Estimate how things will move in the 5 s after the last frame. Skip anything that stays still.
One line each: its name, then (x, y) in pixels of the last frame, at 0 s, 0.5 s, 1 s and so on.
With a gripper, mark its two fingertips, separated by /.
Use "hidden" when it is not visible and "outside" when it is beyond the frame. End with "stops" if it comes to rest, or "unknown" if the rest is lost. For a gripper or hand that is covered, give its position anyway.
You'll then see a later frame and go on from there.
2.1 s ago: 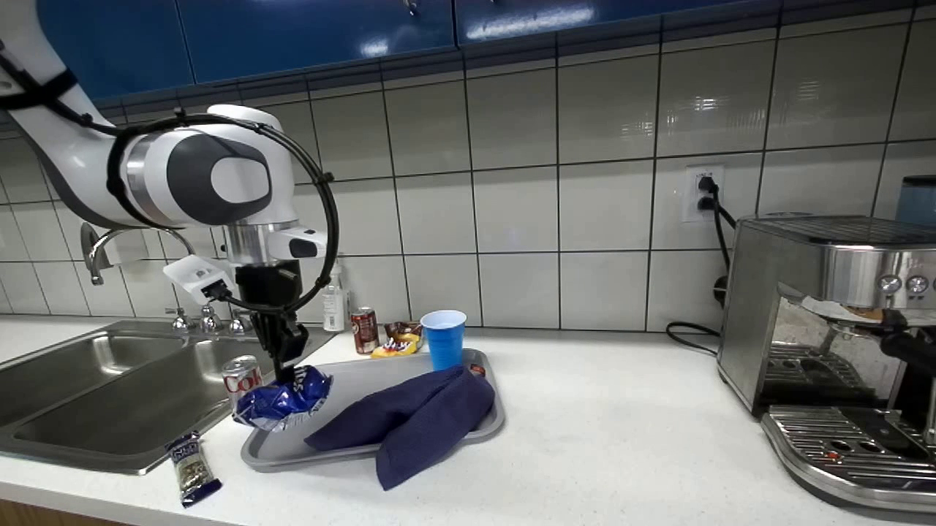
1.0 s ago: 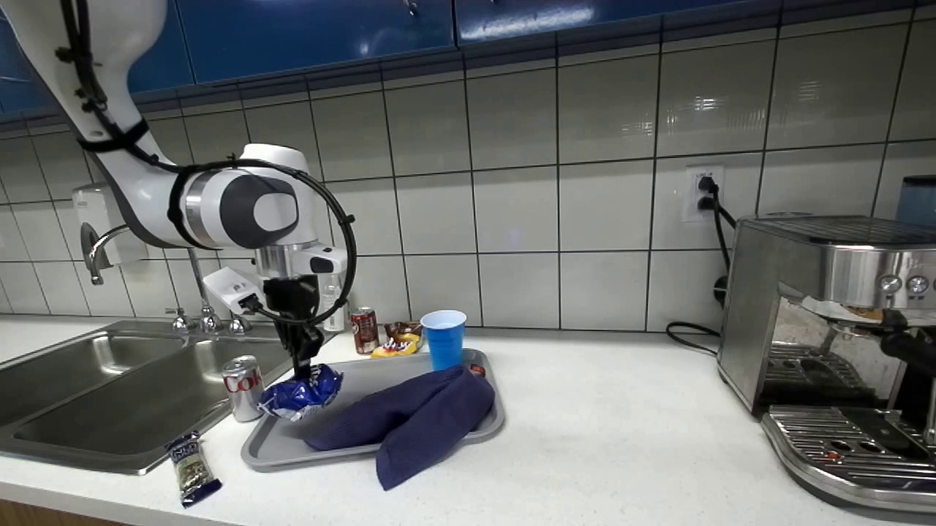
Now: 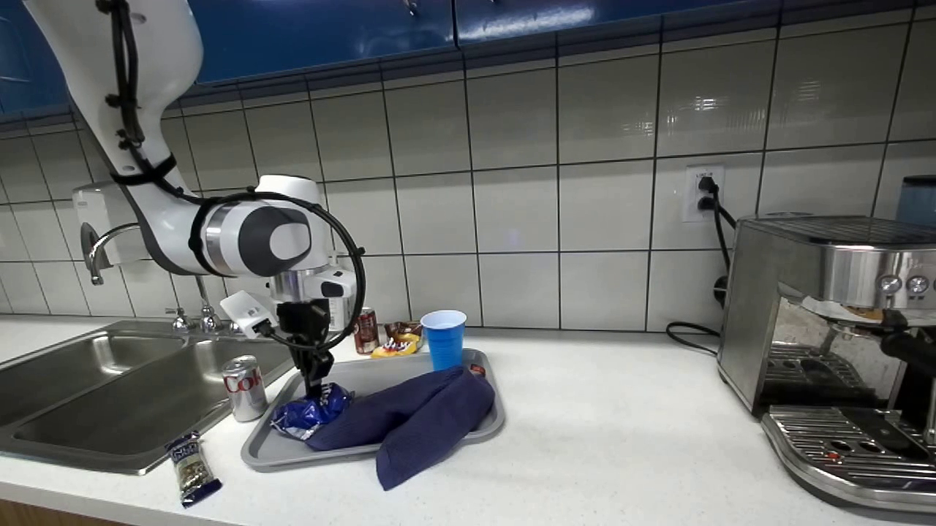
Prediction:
gripper: (315, 396)/(315, 396) (325, 398)/(314, 390) (341, 392)/(315, 374) (338, 398)/(309, 379) (325, 402)/(288, 386) (308, 397)/(259, 390) (285, 390)/(228, 390) (276, 389)/(217, 391) stops

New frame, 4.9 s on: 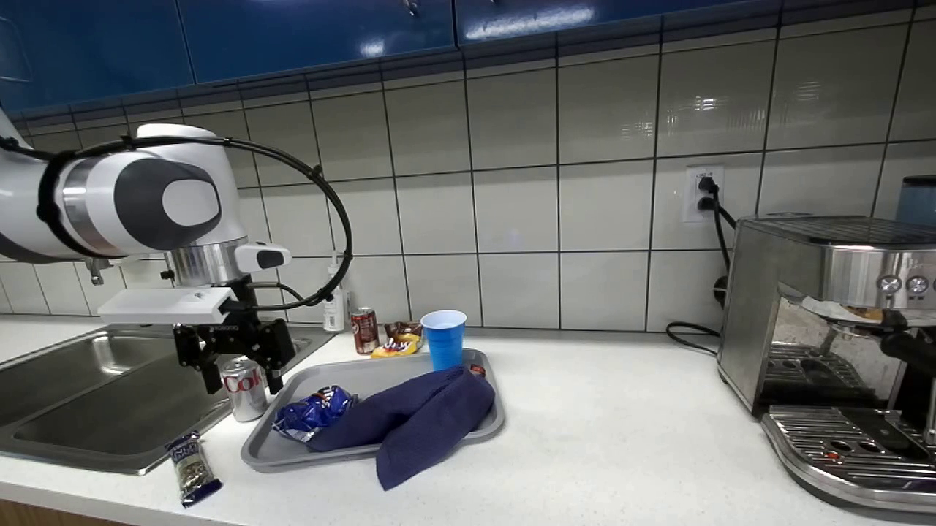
gripper: (276, 389)/(217, 391) (273, 388)/(214, 391) (244, 385)/(181, 393) (228, 392)/(161, 407) (226, 406)/(158, 426) (216, 419)/(146, 444) (209, 423)/(139, 452) (224, 427)/(158, 457) (226, 441)/(160, 473) stops

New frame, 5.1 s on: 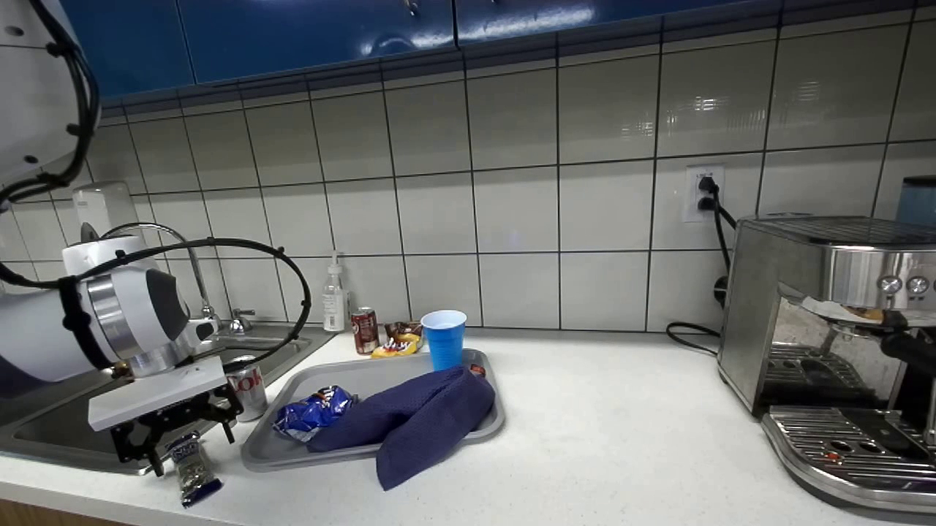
wrapped nut snack bar: (192, 469) (192, 469) (192, 469) (193, 469) (194, 469) (194, 468) (197, 462) (214, 448) (230, 433) (239, 411) (247, 387)
gripper: (228, 440)/(163, 471) (227, 438)/(162, 470) (225, 437)/(160, 468) (217, 445)/(171, 467) (204, 453)/(184, 463) (210, 453)/(190, 462) (203, 449)/(182, 459) (216, 436)/(196, 445) (242, 422)/(224, 430) (253, 401)/(234, 407) (265, 377)/(247, 382)

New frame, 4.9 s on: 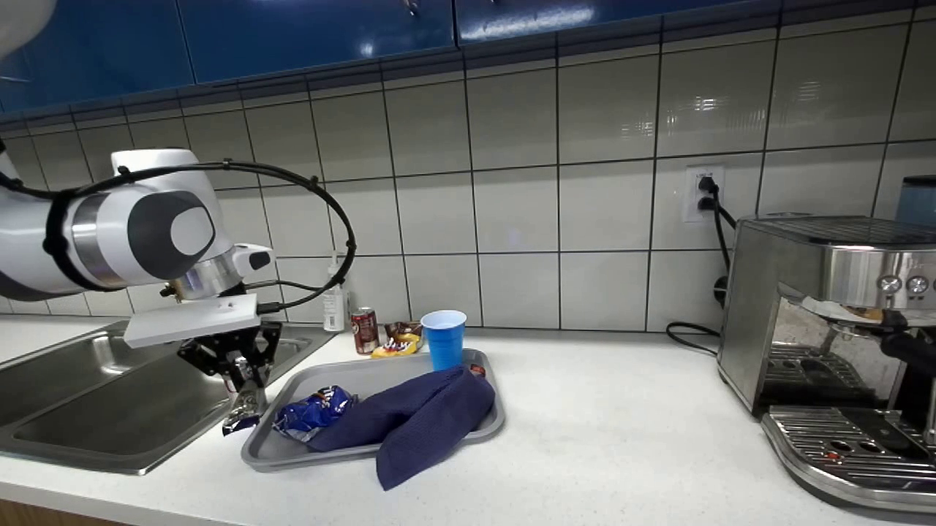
wrapped nut snack bar: (244, 393) (253, 370) (259, 359) (276, 361) (290, 364) (303, 371) (316, 381) (328, 384) stops
gripper: (261, 383)/(243, 388) (273, 362)/(256, 365) (281, 354)/(265, 355) (298, 352)/(284, 352) (308, 355)/(296, 354) (324, 359)/(312, 357) (332, 372)/(321, 369) (334, 375)/(325, 372) (334, 371)/(314, 365) (335, 363)/(297, 357) (338, 360)/(294, 360)

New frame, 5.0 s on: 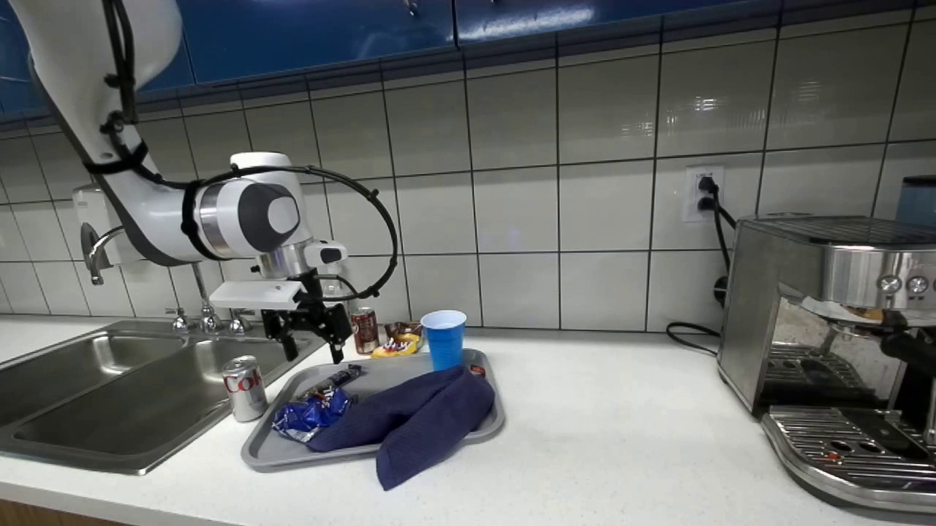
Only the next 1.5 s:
gripper: (338, 360)/(294, 360) (334, 359)/(286, 359) (327, 363)/(277, 363) (329, 354)/(276, 354)

